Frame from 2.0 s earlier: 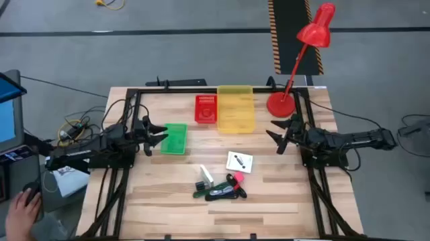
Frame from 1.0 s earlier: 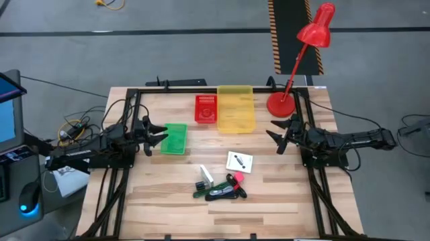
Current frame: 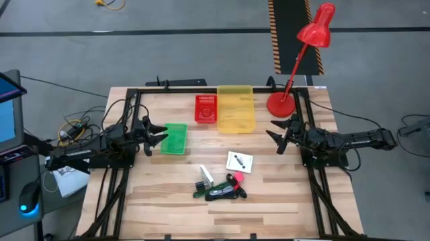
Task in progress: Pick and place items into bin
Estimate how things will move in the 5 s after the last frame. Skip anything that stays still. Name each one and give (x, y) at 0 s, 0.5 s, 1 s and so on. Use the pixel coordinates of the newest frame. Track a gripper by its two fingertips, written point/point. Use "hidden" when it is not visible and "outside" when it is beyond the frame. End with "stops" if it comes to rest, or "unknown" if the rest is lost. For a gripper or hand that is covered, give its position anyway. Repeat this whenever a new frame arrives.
robot's left gripper: (168, 129)/(168, 135) (168, 129)/(168, 135) (168, 129)/(168, 135) (168, 129)/(168, 135) (168, 129)/(168, 135) (168, 129)/(168, 135) (167, 129)/(168, 134) (167, 128)/(168, 134) (164, 126)/(163, 133) (180, 126)/(179, 134) (197, 133)/(194, 141)

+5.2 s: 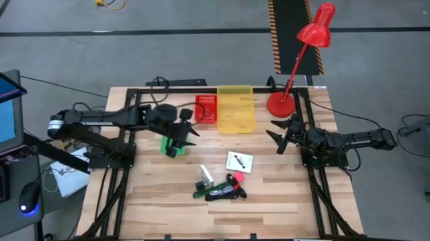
white box with printed text: (207, 175) (207, 175) (207, 175) (207, 175) (207, 175) (207, 175) (207, 175) (207, 175) (207, 175) (209, 175) (216, 172)
robot's left gripper: (200, 136)/(197, 144) (203, 149)/(200, 156) (205, 155)/(201, 162) (207, 160)/(202, 167) (207, 163)/(202, 169) (209, 163)/(205, 169) stops

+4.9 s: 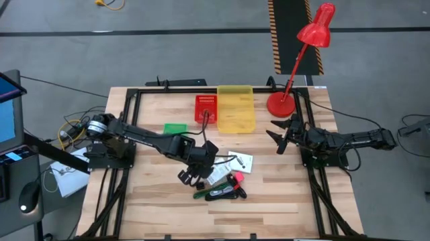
robot's left gripper: (210, 165)/(205, 171) (212, 161)/(208, 167) (210, 157)/(206, 163) (213, 152)/(209, 158) (214, 152)/(210, 158) (212, 161)/(208, 166) (209, 165)/(205, 170) (206, 170)/(201, 175) (203, 168)/(197, 172) (204, 172)/(198, 175) (206, 171)/(199, 174)

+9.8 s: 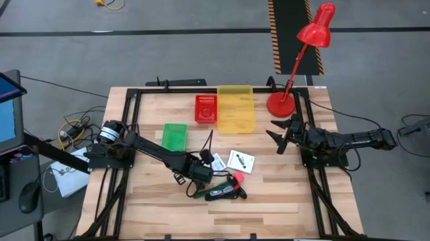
white box with printed text: (214, 167) (211, 162) (208, 163) (208, 163) (208, 163) (208, 163) (209, 163) (210, 162) (212, 160) (205, 157) (198, 150)
robot's left gripper: (199, 167)/(199, 167) (198, 164)/(198, 164) (197, 158)/(197, 158) (199, 163)/(199, 163) (200, 163)/(197, 167) (200, 165)/(196, 170) (200, 164)/(196, 170) (199, 165)/(195, 170) (197, 165)/(197, 165) (193, 166)/(193, 166) (193, 162)/(193, 162)

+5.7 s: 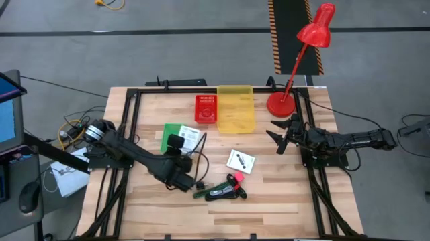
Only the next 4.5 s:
white box with printed text: (188, 139) (174, 135) (170, 133) (172, 135) (173, 137) (174, 141) stops
robot's left gripper: (176, 149)/(176, 149) (162, 145)/(162, 145) (161, 143)/(161, 143) (162, 143)/(162, 143) (163, 142)/(162, 143) (165, 141)/(164, 143) (171, 144)/(170, 147) (192, 161)/(191, 163) (205, 175)/(204, 178) (205, 163)/(205, 166)

